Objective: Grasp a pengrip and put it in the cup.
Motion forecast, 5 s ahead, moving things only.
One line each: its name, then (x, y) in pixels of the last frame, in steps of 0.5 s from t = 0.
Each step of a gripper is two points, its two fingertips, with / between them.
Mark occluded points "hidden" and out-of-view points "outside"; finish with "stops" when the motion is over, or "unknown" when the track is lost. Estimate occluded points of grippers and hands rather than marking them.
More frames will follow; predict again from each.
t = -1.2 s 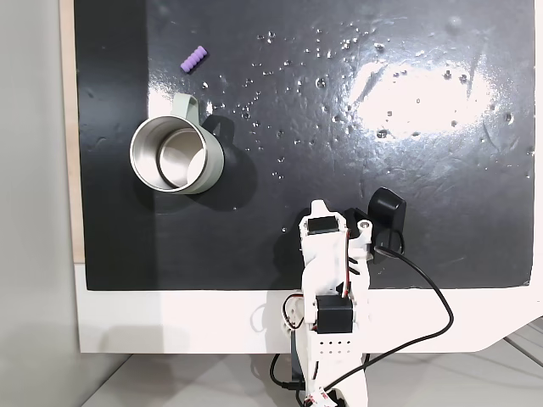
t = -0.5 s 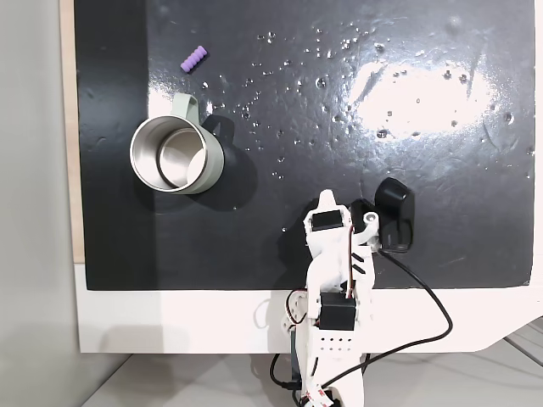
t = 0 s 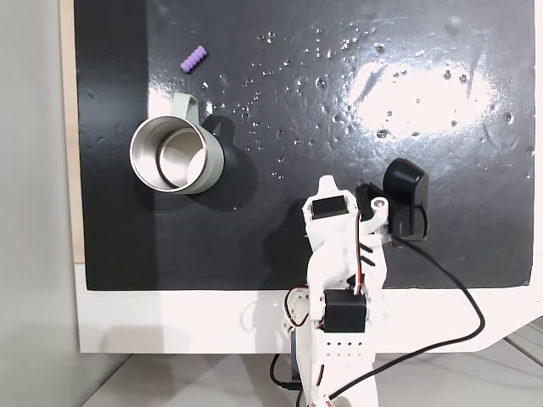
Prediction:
gripper: (332, 173)/(332, 173) (345, 103)/(345, 103) (283, 59)/(283, 59) (226, 46)/(226, 45) (209, 50)/(199, 30) (207, 70)/(196, 47) (199, 61)/(192, 47) (196, 64)/(195, 63) (189, 51)/(189, 50) (190, 36)/(189, 35) (150, 123)/(149, 123)

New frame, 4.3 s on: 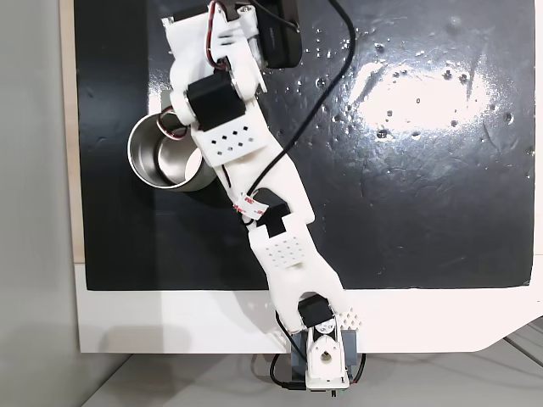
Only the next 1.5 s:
gripper: (197, 23)/(197, 22) (161, 98)/(160, 97) (159, 145)/(158, 144) (167, 148)/(149, 128)

